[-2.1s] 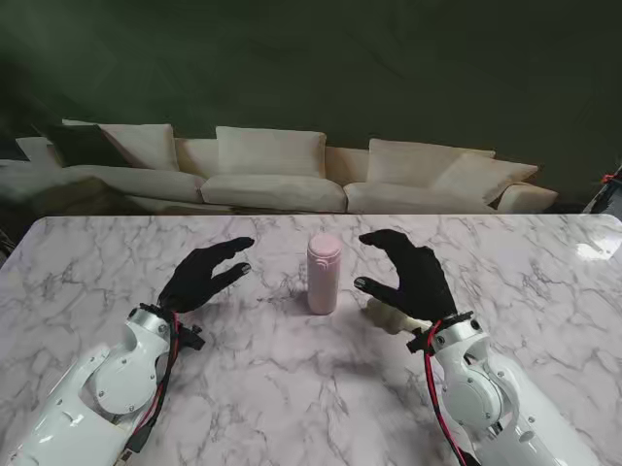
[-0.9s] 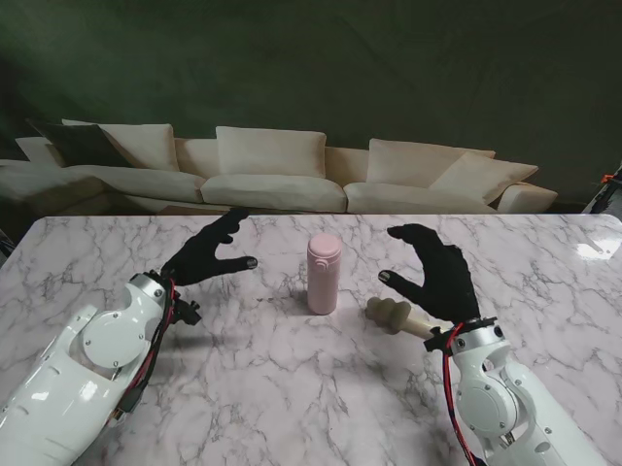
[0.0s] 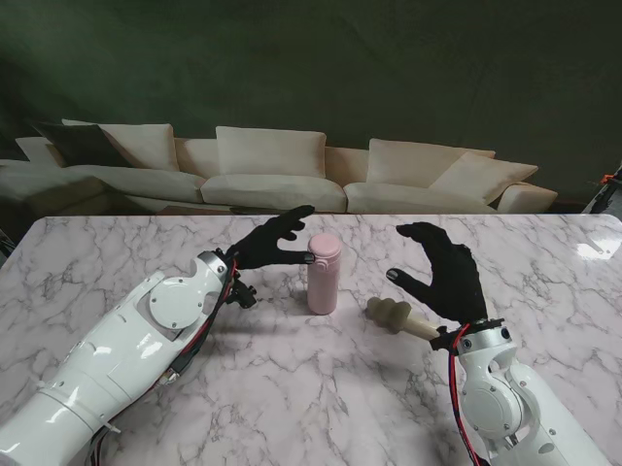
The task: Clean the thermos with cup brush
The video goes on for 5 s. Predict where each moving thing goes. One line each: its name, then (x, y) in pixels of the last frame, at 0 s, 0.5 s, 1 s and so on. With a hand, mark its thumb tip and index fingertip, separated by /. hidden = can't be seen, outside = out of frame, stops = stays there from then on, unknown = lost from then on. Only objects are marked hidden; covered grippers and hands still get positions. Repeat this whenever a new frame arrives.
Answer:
pink thermos body: (323, 284) (323, 284) (323, 284) (323, 284) (323, 284) (323, 284) (323, 281) (319, 278) (293, 272) (270, 275) (277, 284)
pink thermos lid: (325, 251) (325, 251) (325, 251) (325, 251) (325, 251) (325, 251) (326, 247) (330, 243) (319, 250) (307, 267) (312, 279)
left black-gloved robot hand: (313, 257)/(313, 209) (324, 253)/(321, 207) (330, 267)/(327, 222) (335, 273)/(330, 230) (335, 283)/(330, 244) (336, 289)/(330, 253) (337, 286)/(329, 254) (335, 285)/(325, 249) (305, 290)/(307, 243) (279, 300)/(289, 251) (284, 311)/(295, 262)
right black-gloved robot hand: (389, 274)/(398, 228) (385, 276)/(395, 230) (384, 276)/(394, 231) (383, 274)/(393, 231) (382, 274)/(392, 231) (382, 274)/(392, 231) (382, 274)/(392, 231) (384, 273)/(393, 231) (385, 272)/(395, 231) (377, 276)/(389, 237) (349, 282)/(368, 247)

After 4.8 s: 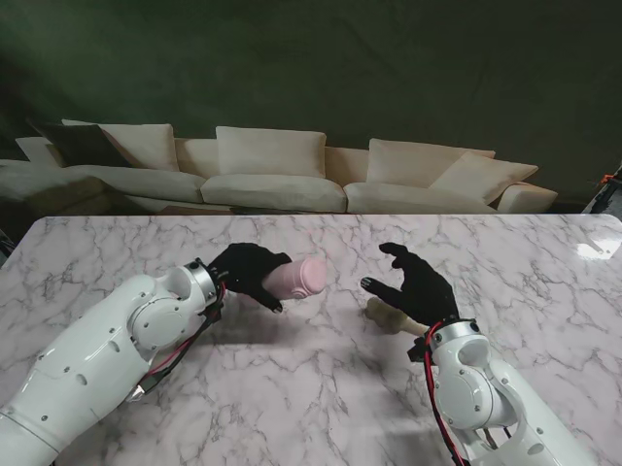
pink thermos lid: (308, 277) (319, 284) stops
left black-gloved robot hand: (280, 310)/(291, 260) (291, 315)/(304, 265) (293, 314)/(306, 263) (291, 315)/(304, 264) stops
right black-gloved robot hand: (363, 282)/(380, 247) (325, 282)/(347, 249) (299, 278)/(321, 256) (299, 284)/(312, 261) (305, 304)/(294, 273) (293, 303)/(290, 281) (303, 291)/(317, 256) (303, 287)/(321, 252) (295, 289)/(306, 267) (286, 291)/(291, 281) (301, 283)/(316, 247)

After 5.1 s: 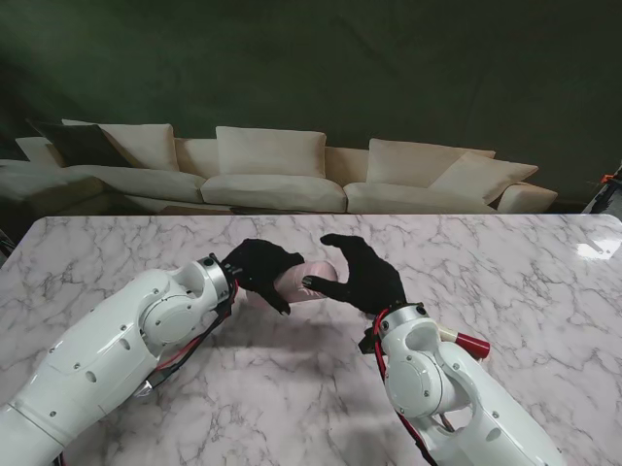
pink thermos lid: (318, 280) (318, 282) (317, 284) (317, 285) (319, 281) (317, 281) (319, 279) (328, 273) (395, 248) (432, 240) (440, 261)
right black-gloved robot hand: (304, 282)/(322, 239) (292, 285)/(304, 261) (285, 289)/(303, 282) (290, 287)/(304, 273) (305, 289)/(317, 239) (297, 304)/(309, 255) (303, 296)/(305, 258) (313, 292)/(312, 254) (378, 267)/(378, 229) (418, 256)/(417, 224) (426, 276)/(425, 248)

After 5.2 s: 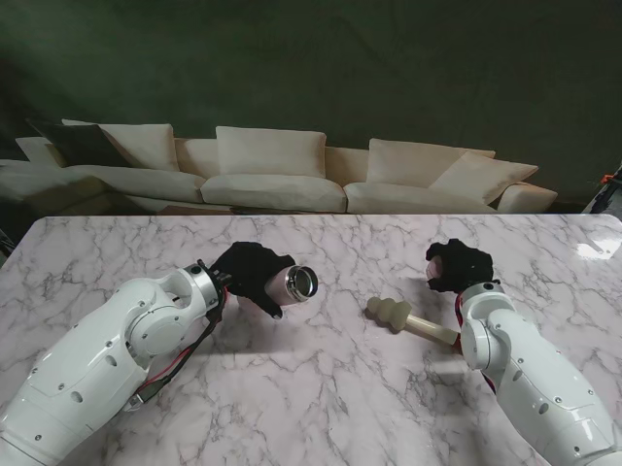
pink thermos lid: (443, 269) (440, 286) stops
right black-gloved robot hand: (430, 283)/(428, 257) (426, 302)/(423, 277) (428, 305)/(426, 281) (427, 296)/(430, 264) (427, 302)/(431, 262) (418, 332)/(426, 297) (418, 341)/(428, 310) (422, 341)/(428, 316) (426, 340)/(428, 319) (429, 338)/(431, 317) (431, 332)/(432, 310)

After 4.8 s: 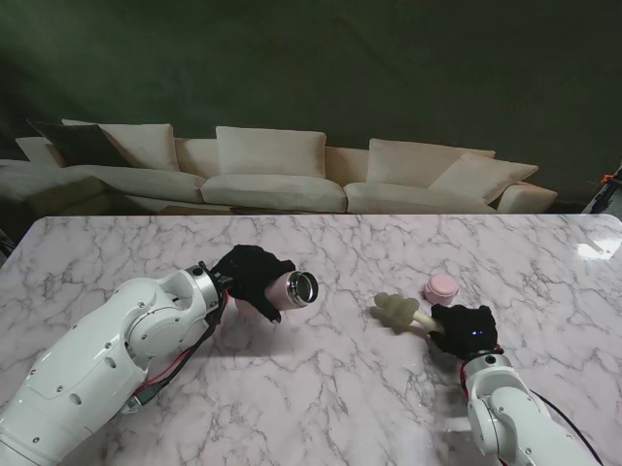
pink thermos body: (274, 292) (278, 295) (281, 298) (288, 300) (293, 300) (294, 300) (295, 300) (295, 299) (303, 301) stops
sponge cup brush with cream and red handle: (436, 326) (434, 317) (432, 308) (412, 291) (392, 290) (380, 289) (367, 289) (354, 291) (346, 296) stops
left black-gloved robot hand: (278, 321)/(294, 266) (279, 324)/(300, 270) (281, 326)/(306, 274) (286, 326)/(313, 276) (293, 326)/(320, 276) (296, 327)/(323, 277) (297, 327)/(323, 276) (297, 327)/(322, 276) (305, 329)/(331, 277) stops
right black-gloved robot hand: (431, 335)/(433, 314) (431, 327)/(429, 304) (431, 318)/(425, 295) (414, 300)/(405, 278) (398, 298)/(385, 277) (387, 297)/(375, 277) (374, 297)/(362, 276) (361, 299)/(350, 279) (351, 306)/(342, 284) (354, 312)/(342, 277) (379, 308)/(364, 273)

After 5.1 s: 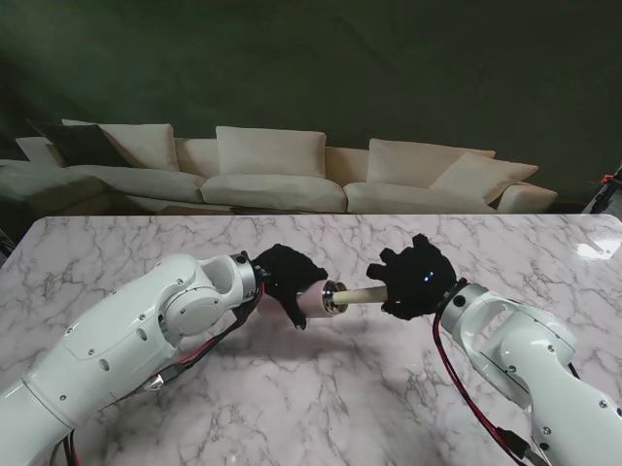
sponge cup brush with cream and red handle: (352, 296) (348, 297) (340, 298) (330, 300) (326, 300) (327, 298) (323, 298) (321, 299) (326, 296) (321, 297) (331, 295)
right black-gloved robot hand: (383, 308)/(368, 272) (380, 307)/(365, 277) (373, 310)/(358, 278) (364, 312)/(348, 279) (359, 310)/(344, 277) (359, 309)/(346, 276) (355, 309)/(343, 276) (354, 310)/(341, 277) (358, 309)/(347, 275) (352, 309)/(342, 276) (362, 308)/(355, 274)

